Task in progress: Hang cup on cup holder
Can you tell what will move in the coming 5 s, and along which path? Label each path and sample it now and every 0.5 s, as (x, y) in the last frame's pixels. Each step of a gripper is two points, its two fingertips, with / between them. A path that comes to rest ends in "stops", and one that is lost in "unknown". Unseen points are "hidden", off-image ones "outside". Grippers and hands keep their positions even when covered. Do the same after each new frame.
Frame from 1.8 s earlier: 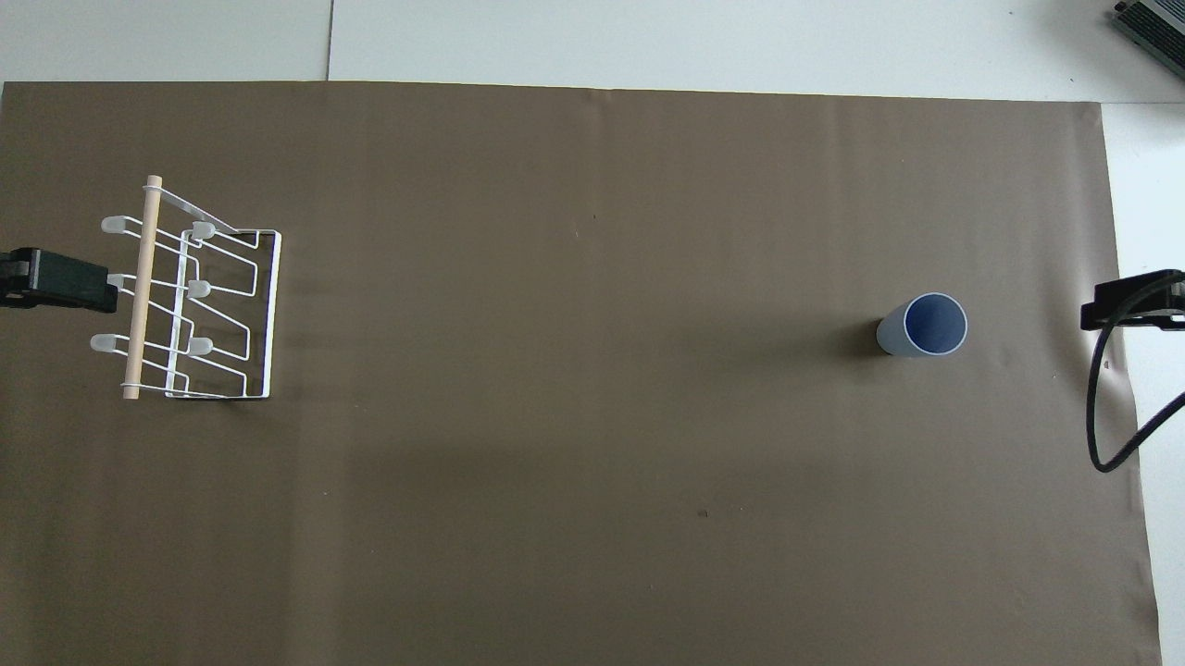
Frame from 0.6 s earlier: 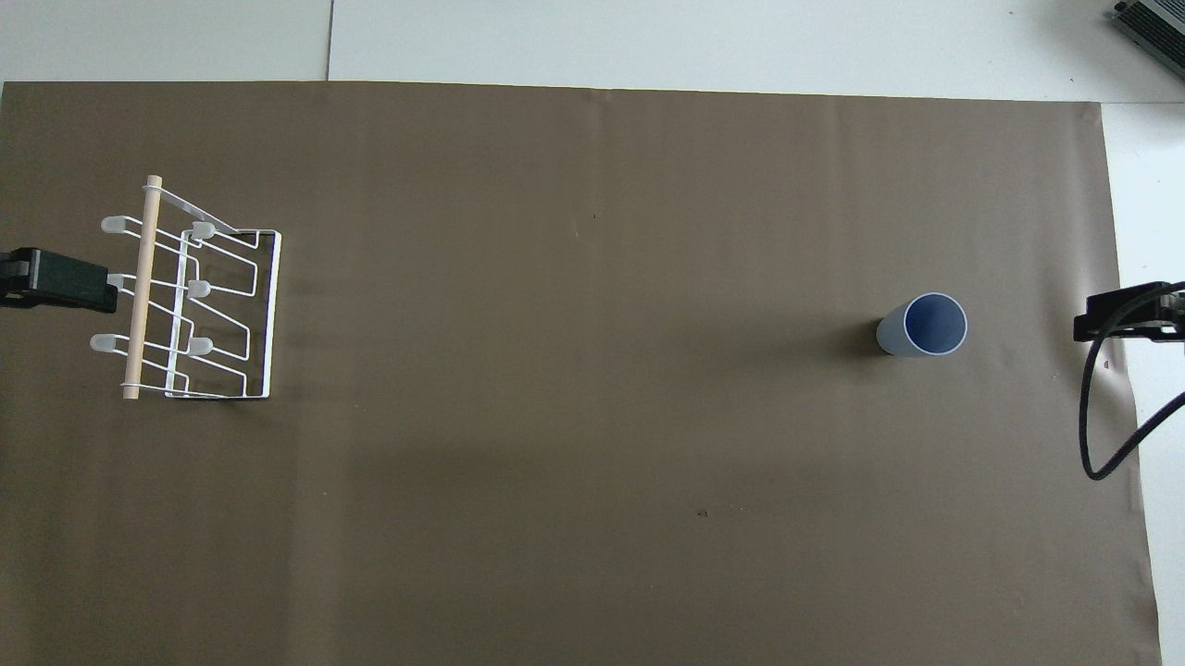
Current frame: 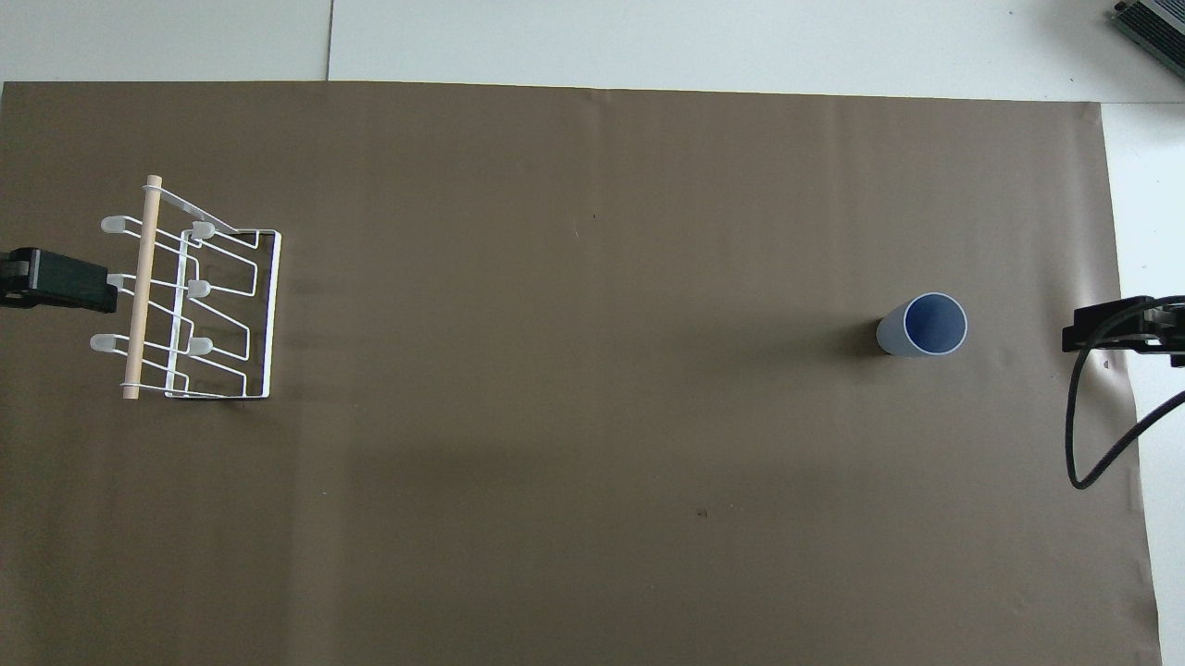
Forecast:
blue plastic cup: (922, 326) (922, 326) (922, 326) (922, 326) (922, 326) (922, 326) (922, 326) (921, 321) (914, 317) (905, 309) (885, 288)
robot's right gripper: (1168, 355)/(1068, 340) (1148, 340)/(1056, 334) (1080, 304)/(1001, 307) (1034, 309)/(961, 314) (1010, 317)/(941, 322) (995, 315)/(930, 319) (977, 317)/(937, 319) (953, 318)/(950, 318) (941, 316)/(938, 316) (939, 295)/(936, 295) (915, 282)/(912, 282)

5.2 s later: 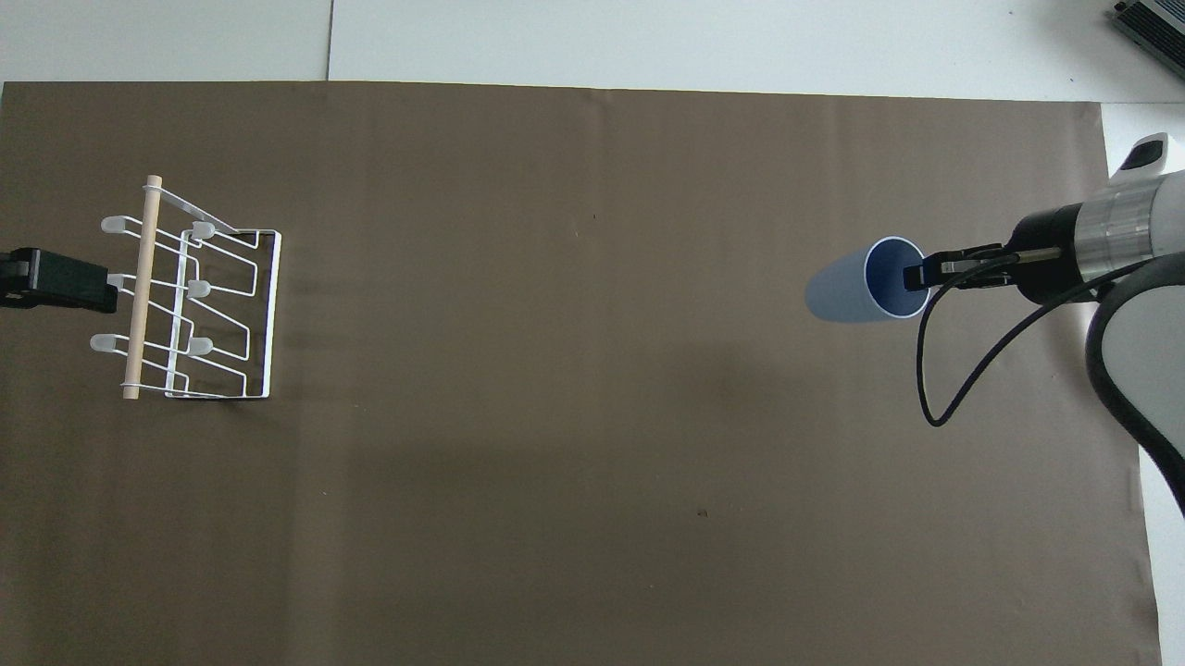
blue plastic cup: (868, 281) (827, 285) (797, 291) (760, 308) (694, 316) (638, 312) (628, 317) (605, 324) (608, 322) (615, 318) (618, 317)
robot's left gripper: (103, 298)/outside (111, 302)/outside (176, 313)/(66, 309) (322, 295)/(229, 309) (441, 255)/(366, 327) (496, 220)/(468, 347) (482, 210)/(495, 335) (529, 259)/(543, 373) (559, 262)/(576, 376) (574, 269)/(596, 363) (575, 270)/(598, 362)
robot's right gripper: (910, 278)/(907, 278) (869, 285)/(866, 284) (827, 293)/(826, 292) (794, 312)/(794, 311) (721, 327)/(721, 326) (671, 323)/(671, 321) (666, 333)/(666, 331) (654, 335)/(653, 334) (654, 335)/(653, 334) (661, 330)/(660, 329) (662, 331)/(661, 328)

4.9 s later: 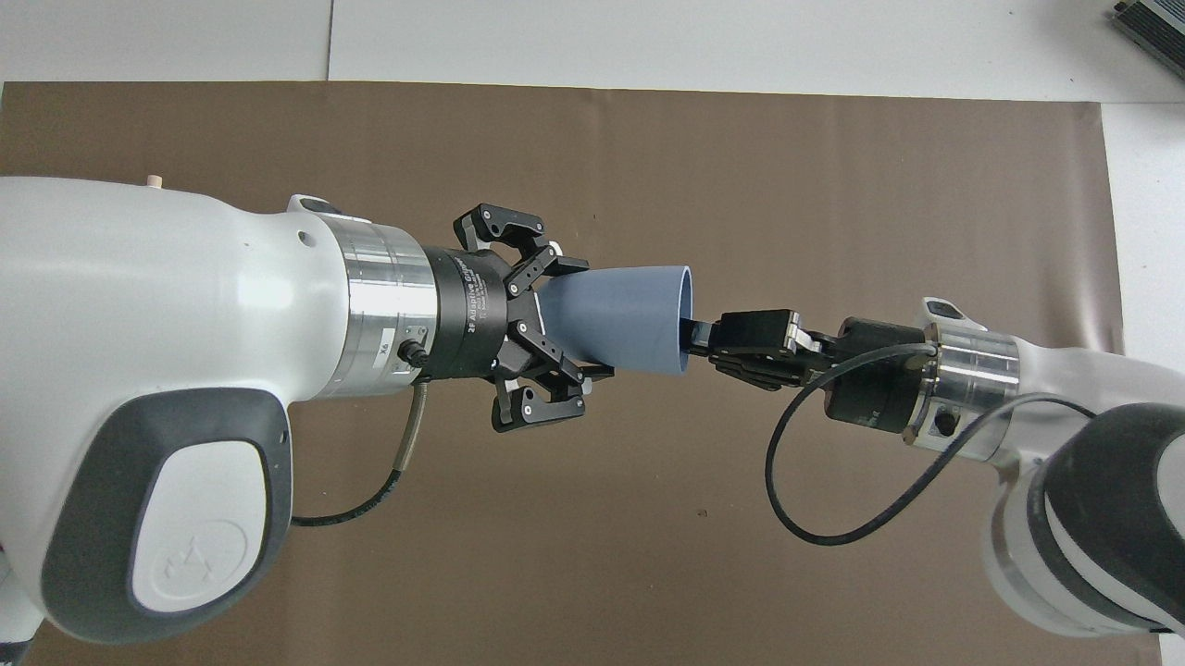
blue plastic cup: (618, 318) (617, 307) (613, 303) (598, 296) (553, 289) (507, 297) (432, 294) (328, 285) hidden hidden hidden
robot's left gripper: (576, 271)/(598, 363) (573, 269)/(597, 354) (569, 267)/(593, 351) (556, 260)/(580, 344) (512, 248)/(532, 331) (473, 252)/(484, 332) (393, 249)/(393, 325) (279, 237)/(267, 312) (195, 204)/(177, 275) (148, 146)/(129, 217) (147, 145)/(127, 210)
robot's right gripper: (662, 331)/(662, 329) (662, 338)/(659, 321) (667, 336)/(664, 318) (702, 332)/(701, 312) (839, 372)/(823, 351) (933, 377)/(879, 372) (1031, 342)/(953, 348) (1130, 320)/(1036, 323) outside/(1088, 308) (1183, 317)/(1083, 316) outside/(1110, 310)

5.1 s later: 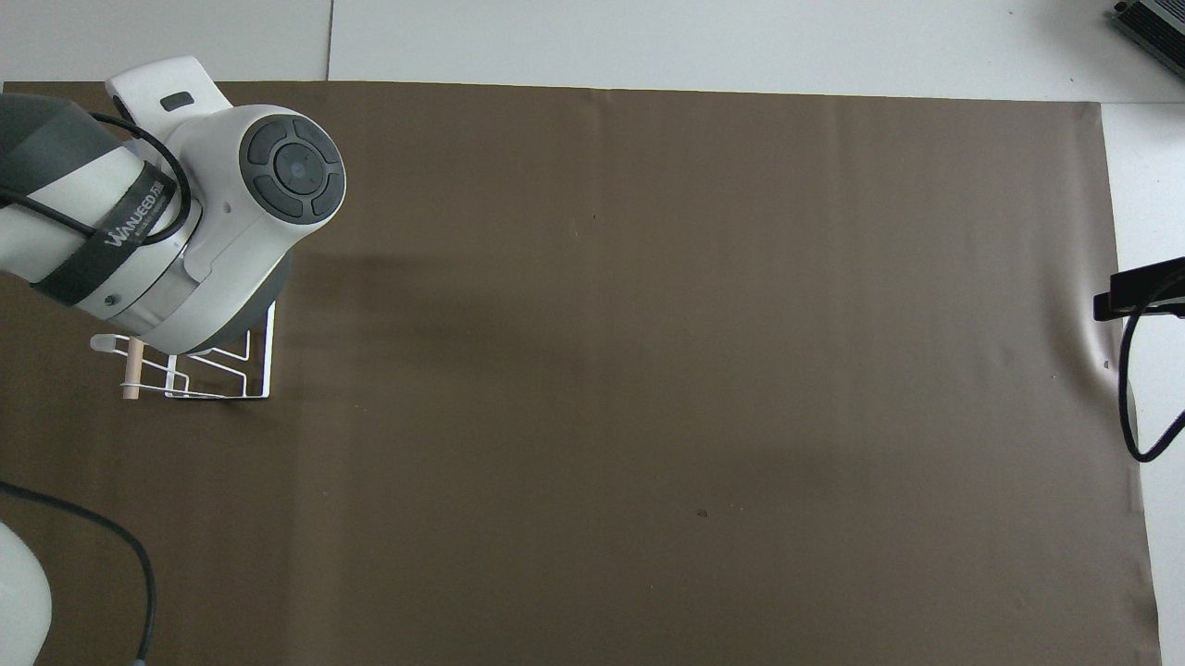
robot's left gripper: (156, 148)/(137, 213) (170, 151)/(153, 213) (176, 166)/(162, 227) (190, 197)/(178, 256) (188, 199)/(176, 258) (189, 200)/(176, 258) (188, 197)/(175, 259) (189, 188)/(166, 262) (189, 177)/(133, 248) (199, 207)/(114, 265) (233, 240)/(125, 263)

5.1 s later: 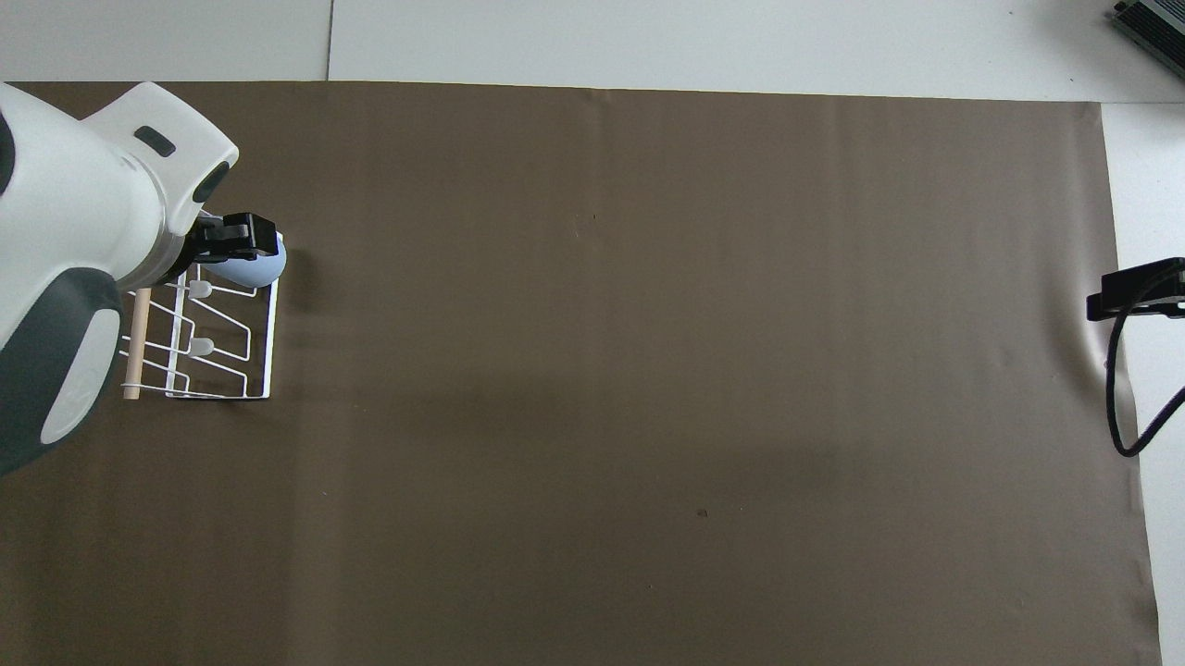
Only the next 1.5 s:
robot's left gripper: (243, 247)/(134, 256) (214, 278)/(111, 270) (168, 311)/(69, 289) (169, 328)/(68, 306)

